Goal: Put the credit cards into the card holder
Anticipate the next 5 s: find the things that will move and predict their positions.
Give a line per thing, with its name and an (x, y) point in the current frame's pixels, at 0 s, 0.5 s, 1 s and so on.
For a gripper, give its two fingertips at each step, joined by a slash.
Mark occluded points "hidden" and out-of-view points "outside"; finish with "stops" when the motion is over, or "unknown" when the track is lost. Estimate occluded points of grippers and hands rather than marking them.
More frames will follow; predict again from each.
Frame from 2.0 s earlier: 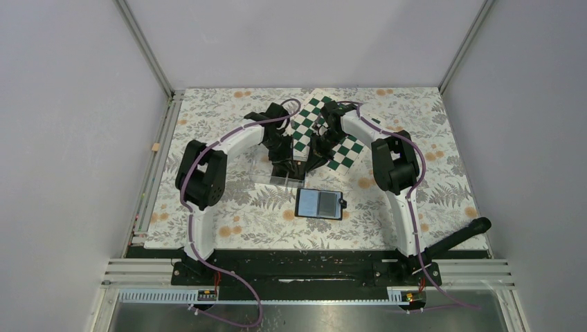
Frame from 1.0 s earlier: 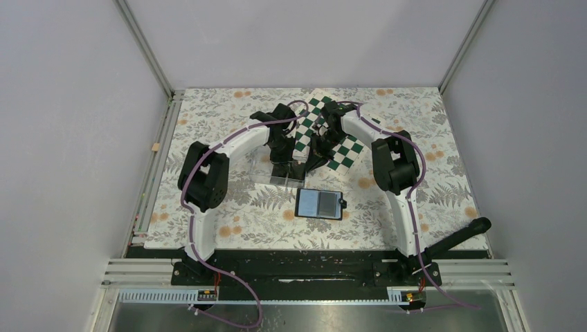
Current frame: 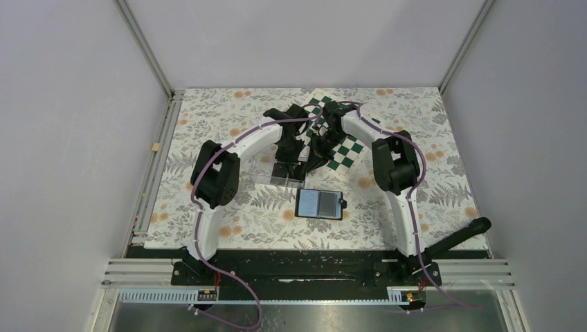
robot's left gripper: (291, 172)/(293, 173) (291, 172)/(293, 173) (291, 173)/(294, 174) (292, 173)/(293, 174) (302, 165)/(304, 165) (302, 169)/(303, 169) (302, 169)/(303, 169) (300, 172)/(307, 171) (304, 172)/(308, 172) (302, 174)/(302, 174) (295, 167)/(296, 167)

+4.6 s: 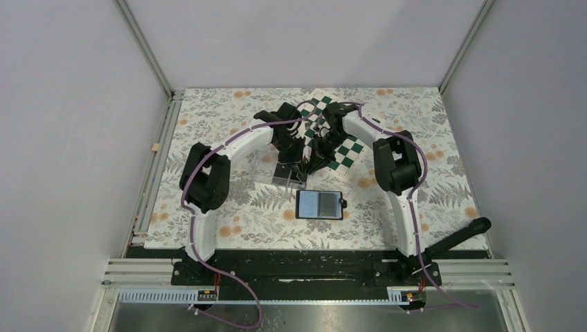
black credit card: (300, 171) (296, 163) (291, 156) (290, 153) (290, 153) (289, 155) (288, 160) (291, 160) (292, 161) stops
robot's left gripper: (301, 173)/(302, 173) (293, 159)/(293, 159) (287, 158)/(288, 158) (289, 159)/(289, 159) (289, 161)/(290, 161) (289, 161)/(289, 161) (286, 169)/(286, 169) (288, 170)/(289, 170) stops
robot's right gripper: (308, 173)/(308, 173) (305, 159)/(316, 164) (299, 141)/(313, 148) (292, 149)/(300, 154) (292, 151)/(301, 156) (294, 150)/(297, 152) (292, 150)/(292, 150) (293, 152)/(300, 155) (296, 155)/(296, 155) stops

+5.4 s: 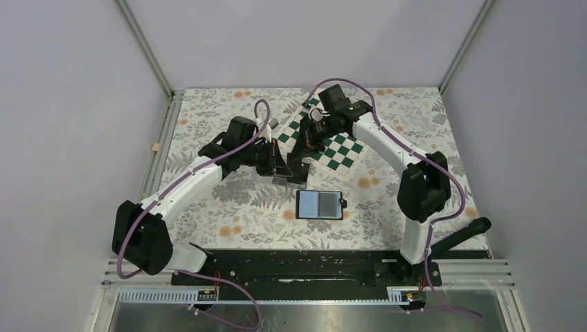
black credit card: (294, 165) (296, 168) (293, 161) (290, 152) (290, 152) (293, 158) (296, 165) (299, 170) (300, 172) stops
robot's left gripper: (292, 174)/(292, 174) (293, 177)/(294, 177) (295, 170)/(295, 169) (290, 160)/(290, 160) (291, 163)/(291, 162) (295, 172)/(295, 172) (295, 174)/(295, 174) (298, 179)/(298, 179) (300, 183)/(300, 183) stops
robot's right gripper: (290, 159)/(290, 159) (299, 161)/(307, 166) (303, 167)/(310, 173) (302, 162)/(305, 168) (303, 133)/(307, 139) (302, 140)/(305, 145) (301, 148)/(304, 153) (301, 154)/(305, 158) (303, 160)/(307, 162) (299, 157)/(299, 157) (303, 166)/(307, 168)

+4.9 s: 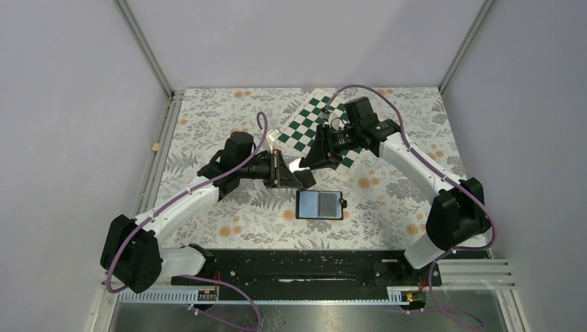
robot's right gripper: (302, 166)/(307, 168) (304, 171)/(306, 171) (300, 173)/(305, 174) (295, 167)/(303, 169) (297, 159)/(305, 161) (297, 153)/(305, 155) (297, 153)/(304, 155) (297, 154)/(305, 157) (297, 158)/(304, 160) (298, 169)/(302, 171) (304, 167)/(307, 170)

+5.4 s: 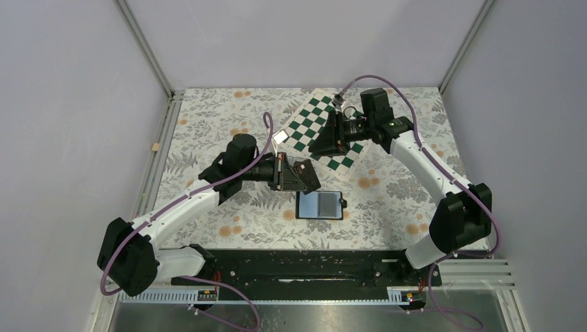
robot's left gripper: (307, 187)/(307, 187) (309, 191)/(309, 192) (310, 194)/(310, 195) (309, 199)/(309, 199) (306, 202)/(306, 202) (304, 190)/(304, 190) (303, 183)/(303, 183) (300, 182)/(301, 182) (299, 179)/(299, 179) (301, 179)/(302, 179) (305, 188)/(305, 188)
robot's right gripper: (309, 150)/(313, 154) (306, 160)/(309, 162) (309, 166)/(310, 166) (308, 172)/(312, 172) (308, 176)/(316, 175) (311, 184)/(322, 189) (309, 176)/(313, 179) (307, 176)/(313, 179) (307, 173)/(310, 175) (309, 171)/(310, 172) (307, 164)/(307, 165)

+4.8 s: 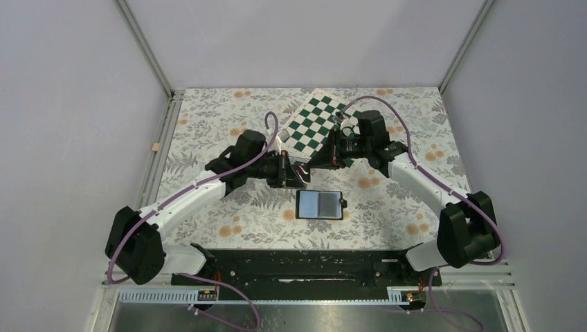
robot's left gripper: (304, 186)/(304, 186) (306, 189)/(307, 189) (307, 189)/(308, 189) (307, 186)/(308, 186) (309, 188)/(309, 188) (312, 189)/(312, 189) (313, 188)/(313, 188) (314, 180)/(314, 180) (311, 174)/(311, 174) (300, 168)/(301, 168) (298, 174)/(298, 173)
robot's right gripper: (307, 165)/(308, 165) (308, 166)/(310, 167) (309, 165)/(310, 166) (308, 163)/(308, 163) (308, 164)/(308, 164) (306, 174)/(307, 175) (306, 176)/(306, 176) (309, 166)/(309, 166) (308, 161)/(308, 161) (297, 156)/(297, 156) (294, 162)/(294, 162)

